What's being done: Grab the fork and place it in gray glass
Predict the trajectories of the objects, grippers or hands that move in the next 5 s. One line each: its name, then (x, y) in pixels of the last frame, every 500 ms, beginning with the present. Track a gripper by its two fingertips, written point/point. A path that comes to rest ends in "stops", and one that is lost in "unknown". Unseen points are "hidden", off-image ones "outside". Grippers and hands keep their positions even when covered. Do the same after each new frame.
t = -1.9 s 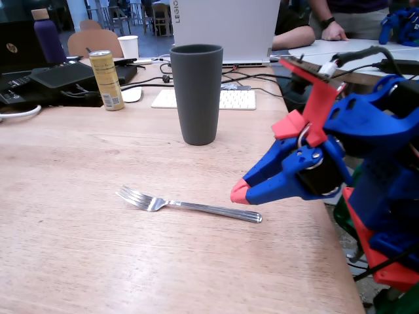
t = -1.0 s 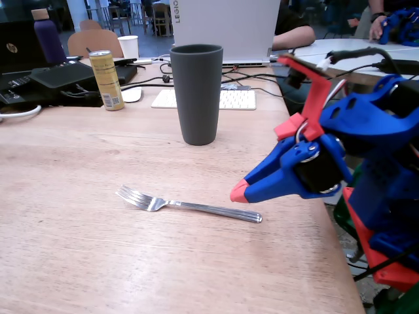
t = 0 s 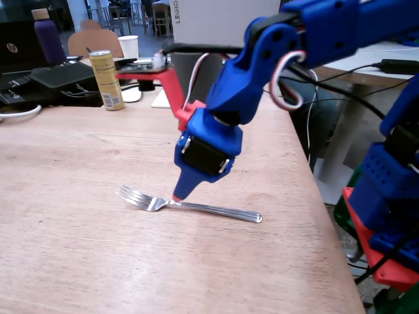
silver fork: (189, 205) (189, 205) (189, 205) (189, 205) (189, 205) (189, 205) (189, 205) (189, 205) (189, 205) (193, 198) (192, 183)
gripper: (175, 203)/(175, 203) (197, 175)/(197, 175) (195, 164)/(195, 164) (197, 175)/(197, 175) (196, 188)/(199, 165) (195, 159)/(202, 141) (185, 181)/(192, 162) (188, 197)/(194, 178) (181, 202)/(188, 183) (184, 202)/(184, 199) (184, 202)/(184, 199)

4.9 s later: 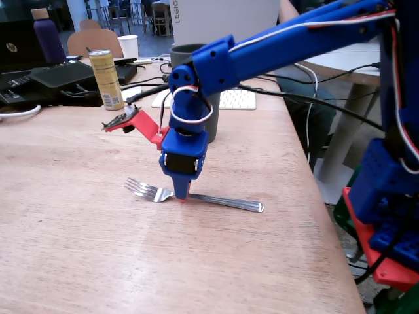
silver fork: (194, 196) (185, 129) (173, 65) (164, 14) hidden hidden (184, 28) (193, 43) (198, 54) (194, 66) (191, 78)
gripper: (184, 202)/(184, 199) (180, 134)/(181, 133) outside outside outside outside (162, 4)/(162, 4) (179, 38)/(180, 38) (191, 46)/(207, 37) (192, 29)/(211, 20) outside

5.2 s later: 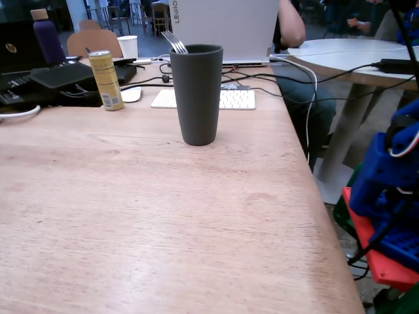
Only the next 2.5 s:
gripper: outside (156, 42)/(171, 34) (199, 123)/(205, 104) (233, 164)/(235, 141) (228, 182)/(234, 163) (229, 181)/(230, 178)

